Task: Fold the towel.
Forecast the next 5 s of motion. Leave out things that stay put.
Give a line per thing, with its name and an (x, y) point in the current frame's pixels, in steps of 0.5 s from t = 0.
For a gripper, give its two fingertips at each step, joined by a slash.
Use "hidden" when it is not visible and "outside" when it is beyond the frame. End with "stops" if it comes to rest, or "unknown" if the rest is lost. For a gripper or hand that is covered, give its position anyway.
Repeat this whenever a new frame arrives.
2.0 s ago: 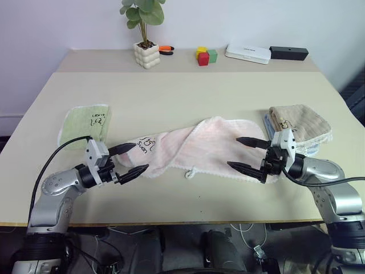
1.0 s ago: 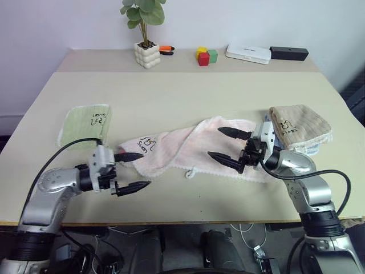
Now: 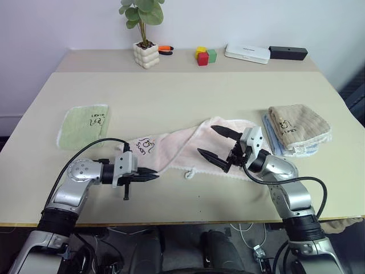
pink towel: (201, 150) (200, 152) (190, 159) (190, 159) (190, 159) (195, 153) (190, 130) (181, 85) (180, 106) (179, 143) (179, 155)
left gripper: (158, 172)/(160, 176) (138, 160)/(141, 165) (131, 194)/(133, 200) (134, 197)/(137, 202) (138, 192)/(141, 198) (127, 150)/(130, 154) (113, 101)/(118, 104) (104, 44)/(108, 47) (100, 90)/(104, 94) (100, 153)/(103, 157) (103, 166)/(106, 171)
right gripper: (210, 126)/(197, 148) (226, 107)/(208, 124) (237, 103)/(219, 116) (231, 119)/(218, 130) (224, 124)/(221, 127) (236, 115)/(233, 117) (247, 92)/(242, 95) (257, 41)/(252, 44) (264, 80)/(259, 83) (264, 130)/(260, 134) (264, 143)/(260, 147)

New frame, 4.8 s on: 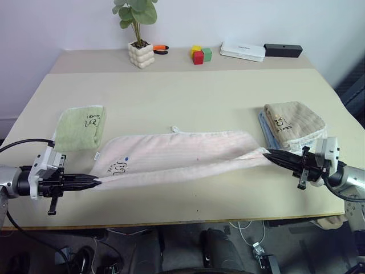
pink towel: (178, 158) (181, 150) (184, 146) stops
left gripper: (99, 178)/(102, 183) (108, 148)/(111, 152) (116, 132)/(119, 135) (118, 129)/(125, 139) (119, 119)/(131, 136) (129, 121)/(133, 127) (149, 128)/(151, 129) (157, 132)/(160, 134) (142, 131)/(145, 132) (132, 132)/(134, 133) (130, 129)/(138, 133)
right gripper: (266, 150)/(262, 154) (261, 133)/(257, 136) (257, 123)/(253, 126) (258, 119)/(248, 126) (259, 112)/(242, 125) (242, 119)/(235, 125) (225, 125)/(222, 128) (219, 127)/(216, 129) (229, 125)/(226, 127) (242, 124)/(239, 125) (246, 110)/(236, 113)

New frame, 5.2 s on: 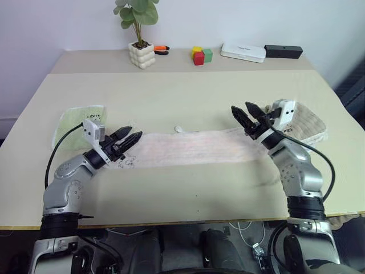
pink towel: (184, 148) (184, 148) (184, 148) (184, 148) (184, 149) (179, 148) (172, 146) (163, 147) (160, 147) stops
left gripper: (132, 127)/(143, 132) (141, 119)/(152, 138) (144, 119)/(152, 141) (147, 123)/(153, 147) (147, 124)/(153, 148) (145, 123)/(152, 147) (139, 121)/(147, 145) (126, 126)/(134, 150) (122, 127)/(131, 152) (127, 122)/(136, 145) (185, 116)/(187, 118)
right gripper: (245, 102)/(231, 106) (259, 129)/(260, 136) (255, 142)/(257, 149) (253, 143)/(254, 150) (248, 146)/(249, 152) (235, 144)/(236, 149) (212, 133)/(209, 136) (183, 154)/(179, 156) (173, 154)/(169, 158) (175, 140)/(165, 159) (202, 120)/(199, 123)

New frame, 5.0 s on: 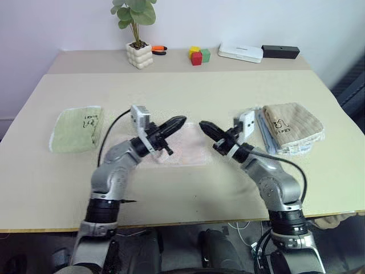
pink towel: (159, 148) (159, 148) (159, 148) (159, 148) (159, 148) (159, 148) (161, 148) (166, 148) (169, 147) (184, 140) (194, 141)
left gripper: (185, 116)/(187, 118) (186, 127)/(188, 128) (173, 132)/(175, 134) (168, 132)/(170, 134) (142, 124)/(159, 127) (117, 163)/(117, 168) (104, 155)/(103, 175) (113, 156)/(112, 162) (120, 147)/(120, 151) (165, 117)/(165, 121) (214, 135)/(211, 138)
right gripper: (202, 120)/(199, 123) (198, 126)/(196, 128) (197, 137)/(194, 139) (197, 124)/(194, 126) (203, 118)/(189, 136) (201, 118)/(192, 144) (200, 121)/(191, 148) (200, 122)/(190, 148) (201, 122)/(191, 149) (220, 122)/(209, 146) (240, 125)/(227, 148)

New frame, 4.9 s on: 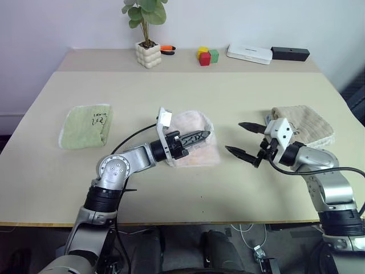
left gripper: (210, 132)/(208, 136) (227, 146)/(224, 149) (231, 148)/(225, 152) (220, 144)/(210, 142) (196, 125)/(194, 124) (189, 120)/(191, 121) (182, 121)/(181, 123) (175, 108)/(162, 110) (163, 119)/(155, 123) (172, 138)/(164, 142) (182, 147)/(175, 151)
right gripper: (238, 124)/(225, 146) (249, 131)/(238, 156) (247, 132)/(236, 157) (240, 120)/(228, 141) (218, 118)/(212, 127) (202, 125)/(200, 127) (208, 127)/(203, 129) (224, 115)/(208, 118) (226, 112)/(207, 121) (224, 117)/(206, 128) (225, 119)/(206, 131)

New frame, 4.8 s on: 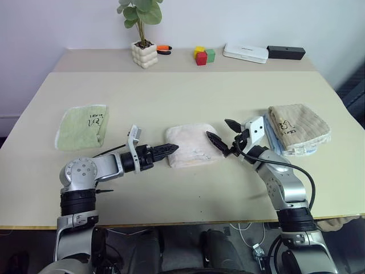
pink towel: (194, 145) (199, 145) (205, 145) (189, 125) (138, 82) (100, 86) (74, 96) (64, 95) (65, 99) (72, 113) (72, 121)
left gripper: (179, 147)/(171, 151) (185, 147)/(180, 151) (192, 148)/(188, 152) (179, 128)/(177, 132) (134, 84)/(134, 89) (97, 86)/(98, 91) (71, 95)/(73, 101) (60, 94)/(63, 100) (61, 99)/(64, 104) (69, 118)/(71, 124) (71, 128)/(72, 138)
right gripper: (225, 119)/(206, 131) (225, 119)/(206, 131) (225, 118)/(206, 130) (233, 116)/(217, 132) (223, 125)/(211, 145) (220, 128)/(210, 149) (219, 129)/(210, 151) stops

